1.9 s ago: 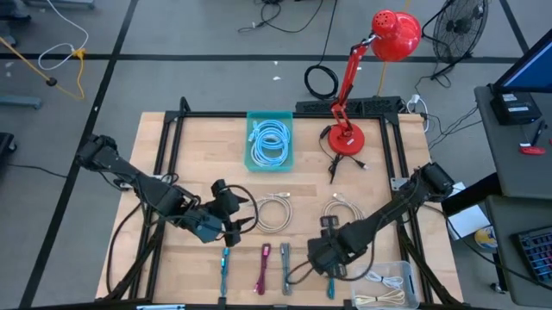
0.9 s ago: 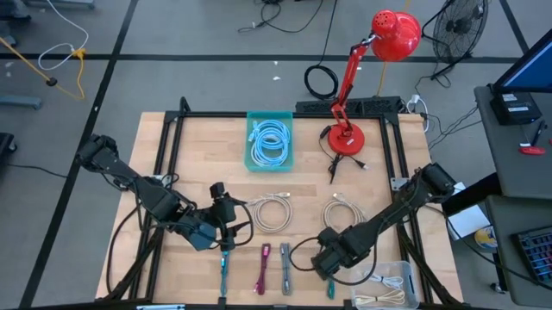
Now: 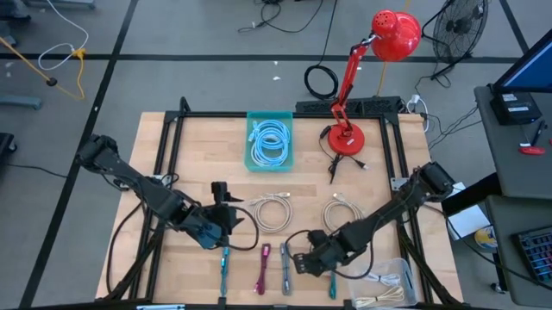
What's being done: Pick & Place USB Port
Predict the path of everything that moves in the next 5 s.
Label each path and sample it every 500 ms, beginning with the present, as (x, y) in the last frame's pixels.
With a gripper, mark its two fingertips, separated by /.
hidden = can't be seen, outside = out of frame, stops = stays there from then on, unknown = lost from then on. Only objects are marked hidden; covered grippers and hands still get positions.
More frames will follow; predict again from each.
teal bundled USB cable: (333, 275) (333, 275) (333, 275) (333, 275) (329, 266) (312, 234) hidden hidden hidden hidden hidden
robot's left gripper: (245, 201)/(245, 218) (238, 196)/(239, 212) (237, 195)/(237, 211) (235, 196)/(236, 213) (235, 196)/(236, 213) (235, 193)/(237, 209) (227, 187)/(231, 202) (234, 199)/(240, 213) (239, 187)/(248, 198) (248, 174)/(258, 184) (249, 175)/(259, 185)
robot's right gripper: (306, 271)/(315, 269) (325, 259)/(335, 259) (334, 262)/(344, 262) (332, 263)/(341, 263) (330, 256)/(332, 256) (302, 215)/(302, 215) (340, 213)/(340, 213) (362, 248)/(362, 248) (378, 260)/(378, 259) (381, 289)/(381, 289) (379, 298)/(378, 297)

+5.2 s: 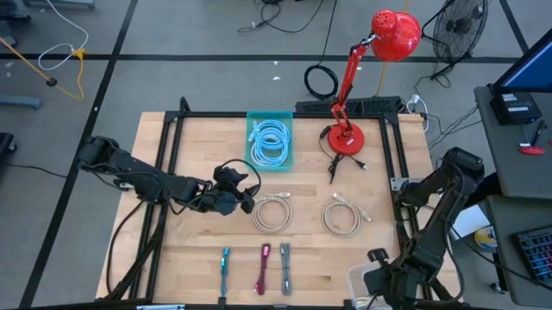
robot's left gripper: (249, 175)/(259, 185) (249, 175)/(259, 185) (249, 175)/(259, 185) (249, 172)/(259, 182) (249, 183)/(258, 192) (264, 216)/(267, 233) (263, 198)/(271, 216) (250, 214)/(256, 232) (245, 220)/(251, 238) stops
robot's right gripper: (381, 295)/(381, 295) (379, 301)/(378, 300) (380, 304)/(377, 296) (354, 288)/(349, 278) (333, 233)/(331, 224) (324, 205)/(326, 197) (299, 242)/(299, 234) (284, 266)/(285, 257) (291, 271)/(294, 265) (286, 264)/(292, 257) (284, 270)/(289, 262)

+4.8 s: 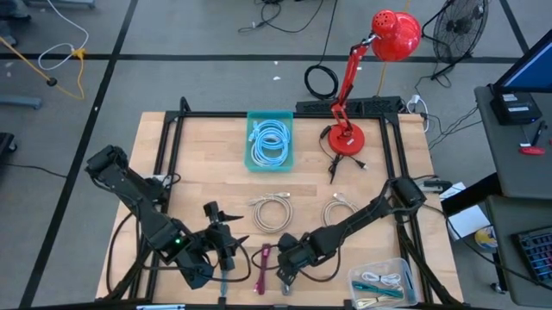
robot's left gripper: (245, 217)/(250, 236) (244, 218)/(250, 237) (244, 220)/(249, 238) (243, 220)/(249, 238) (243, 222)/(249, 240) (241, 229)/(247, 247) (239, 233)/(244, 252) stops
robot's right gripper: (285, 267)/(291, 260) (280, 271)/(286, 264) (270, 284)/(272, 274) (282, 295)/(276, 285) (286, 270)/(282, 260) (277, 283)/(276, 274) (284, 279)/(283, 270) (289, 277)/(288, 269) (278, 284)/(277, 275) (274, 279)/(272, 271) (282, 274)/(281, 266)

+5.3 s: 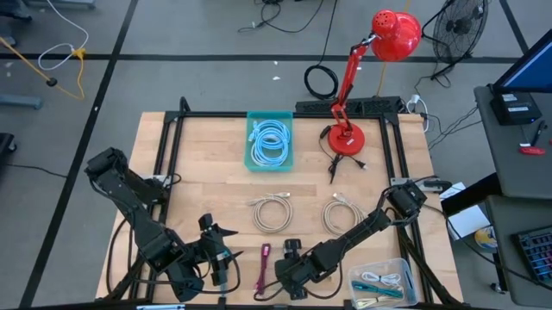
gray bundled USB cable: (288, 270) (311, 256) (316, 254) (319, 254) (320, 253) (337, 257) (354, 266) (371, 275) (388, 284) (384, 284) (380, 284)
robot's right gripper: (289, 273)/(288, 264) (302, 267)/(302, 259) (316, 262)/(321, 256) (318, 256)/(327, 249) (313, 258)/(321, 251) (318, 258)/(318, 257) (369, 260)/(369, 260) (391, 288)/(391, 287) (387, 288)/(386, 288) (386, 285)/(386, 284) (384, 289)/(384, 288)

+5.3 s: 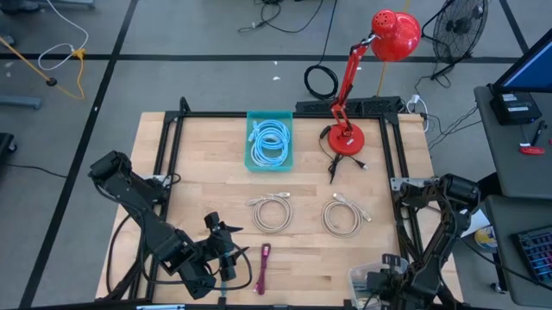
robot's right gripper: (382, 292)/(383, 285) (383, 300)/(383, 289) (385, 300)/(385, 289) (383, 293)/(384, 282) (353, 261)/(353, 250) (326, 213)/(330, 204) (346, 194)/(352, 188) (353, 208)/(358, 203) (348, 212)/(353, 206) (349, 210)/(353, 206) (348, 217)/(348, 217)

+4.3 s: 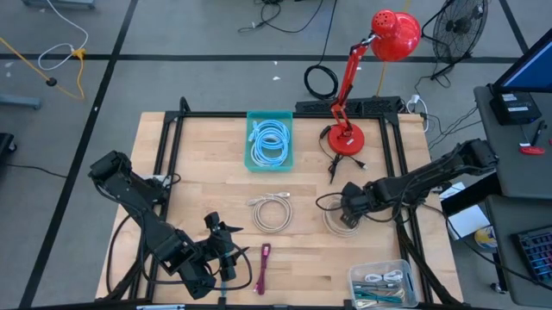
beige coiled cable: (343, 216) (337, 219) (325, 219) (301, 193) (277, 157) (259, 126) (264, 129) (270, 129) (270, 134) stops
robot's left gripper: (245, 229)/(250, 247) (245, 229)/(250, 247) (244, 230)/(250, 247) (246, 229)/(251, 247) (246, 230)/(252, 248) (244, 236)/(249, 254) (238, 252)/(243, 270) stops
robot's right gripper: (349, 210)/(353, 205) (349, 209)/(351, 208) (337, 214)/(338, 214) (310, 194)/(310, 194) (291, 141)/(292, 141) (274, 120)/(275, 120) (275, 127)/(275, 127) (286, 124)/(286, 124) (283, 130)/(284, 130) (284, 134)/(286, 134) (276, 129)/(282, 130)

